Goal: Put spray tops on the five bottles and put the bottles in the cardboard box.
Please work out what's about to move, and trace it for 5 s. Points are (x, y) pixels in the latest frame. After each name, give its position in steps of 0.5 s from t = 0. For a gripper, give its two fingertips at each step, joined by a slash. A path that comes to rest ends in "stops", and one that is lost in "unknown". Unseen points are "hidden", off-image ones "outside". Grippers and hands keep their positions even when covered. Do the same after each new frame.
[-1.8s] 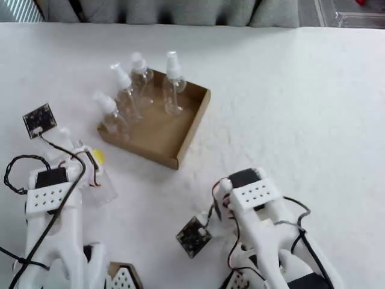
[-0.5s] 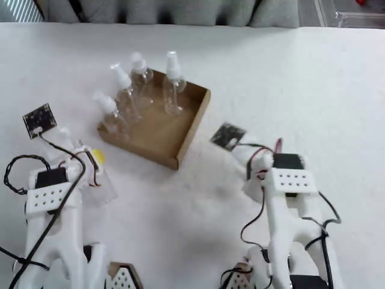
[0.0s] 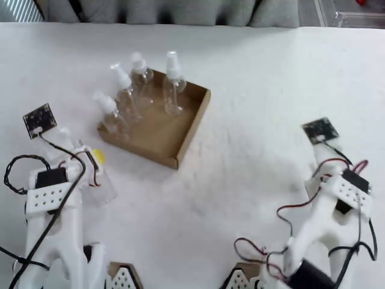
clear plastic bottle: (94, 175) (94, 175) (94, 175) (94, 175) (97, 176) (115, 175) (139, 163) (163, 152) (177, 146) (178, 153) (178, 153)
white spray top: hidden hidden hidden hidden hidden hidden hidden hidden (322, 88) (220, 46) (207, 62)
left gripper: (82, 173)/(103, 161) (82, 173)/(103, 161) (82, 173)/(103, 161) (82, 173)/(104, 161) (85, 173)/(108, 161) (104, 168)/(128, 160) (129, 154)/(156, 152) (153, 140)/(184, 144) (168, 132)/(202, 141) (170, 138)/(203, 151) (170, 138)/(203, 151)
right gripper: (313, 179)/(325, 181) (319, 182)/(331, 186) (318, 177)/(330, 179) (320, 170)/(331, 171) (330, 161)/(340, 162) (339, 156)/(350, 157) (335, 144)/(348, 145) (330, 132)/(346, 134) (309, 89)/(331, 89) (206, 34)/(232, 28) (194, 51)/(221, 47)

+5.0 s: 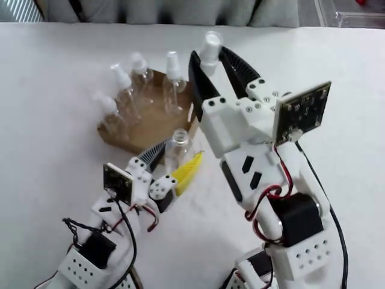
clear plastic bottle: (178, 153) (178, 153) (178, 153) (178, 153) (177, 154) (177, 154) (177, 154) (176, 153) (159, 143) (150, 138) (152, 140)
white spray top: (207, 62) (204, 71) (202, 80) (191, 101) (180, 122) (179, 126) (179, 126) (178, 127) (147, 111) (125, 104) (121, 110)
left gripper: (170, 138)/(203, 151) (170, 138)/(202, 152) (170, 138)/(202, 153) (169, 139)/(202, 155) (169, 140)/(202, 156) (170, 139)/(201, 156) (170, 139)/(201, 156) (168, 139)/(201, 152) (145, 126)/(178, 129) (131, 119)/(163, 118) (133, 123)/(162, 122)
right gripper: (194, 51)/(221, 47) (190, 60)/(218, 55) (187, 69)/(215, 63) (177, 93)/(202, 86) (170, 112)/(192, 104) (181, 100)/(200, 92) (182, 94)/(188, 92) (202, 99)/(209, 98) (197, 131)/(203, 130) (173, 159)/(178, 156) (155, 169)/(159, 164)

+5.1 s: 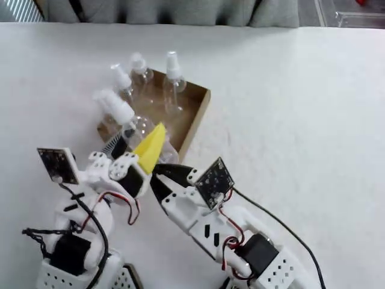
clear plastic bottle: (153, 141) (152, 139) (152, 129) (154, 113) (162, 117) (165, 119) (166, 119) (167, 119) (170, 119) stops
white spray top: (120, 111) (118, 126) (125, 113) (138, 91) (155, 93) (159, 95) (161, 96) (161, 95) (169, 95) (174, 98) (172, 98)
left gripper: (134, 123)/(162, 123) (128, 131)/(162, 126) (131, 117)/(163, 116) (138, 99)/(168, 100) (150, 102)/(180, 105) (153, 103)/(182, 107) (155, 104)/(184, 107) (155, 104)/(184, 107) (158, 104)/(198, 115) (159, 106)/(207, 122) (154, 114)/(203, 132)
right gripper: (151, 171)/(155, 166) (166, 158)/(170, 155) (205, 151)/(210, 149) (266, 164)/(271, 164) (271, 163)/(277, 164) stops

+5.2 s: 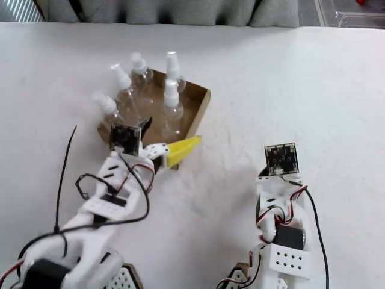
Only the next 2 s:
left gripper: (152, 117)/(202, 137) (143, 146)/(192, 167) (108, 170)/(157, 175) (103, 182)/(125, 181) (111, 190)/(119, 191)
right gripper: (269, 165)/(275, 164) (269, 166)/(274, 166) (257, 176)/(262, 174) (259, 184)/(265, 182) (259, 184)/(265, 182)

